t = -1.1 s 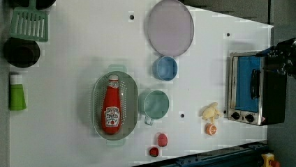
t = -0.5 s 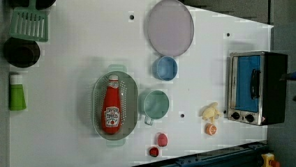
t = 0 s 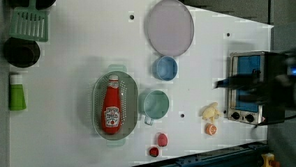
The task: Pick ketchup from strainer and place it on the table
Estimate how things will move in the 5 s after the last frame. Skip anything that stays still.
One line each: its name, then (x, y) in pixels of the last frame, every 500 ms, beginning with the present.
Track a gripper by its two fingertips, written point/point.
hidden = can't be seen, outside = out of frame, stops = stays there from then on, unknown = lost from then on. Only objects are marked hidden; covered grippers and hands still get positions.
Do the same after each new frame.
red ketchup bottle: (111, 107) (111, 107) (111, 107) (111, 107) (111, 107) (112, 106) (114, 106) (121, 109) (161, 84) (203, 59) (239, 63)
black robot gripper: (215, 84)/(238, 98) (148, 111)/(162, 116) (115, 119)/(128, 124) (109, 120)/(124, 122) (102, 120)/(119, 120) (102, 110)/(119, 111) (103, 110)/(121, 112) (108, 113)/(126, 118) (151, 86)/(168, 93) (195, 58)/(211, 69) (231, 57)/(247, 70)

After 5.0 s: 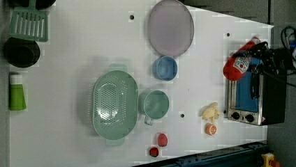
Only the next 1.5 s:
red ketchup bottle: (240, 61) (225, 83) (209, 85) (193, 87)
black robot gripper: (232, 55)/(248, 68) (219, 78)/(232, 90) (209, 79)/(221, 91) (199, 79)/(211, 92)

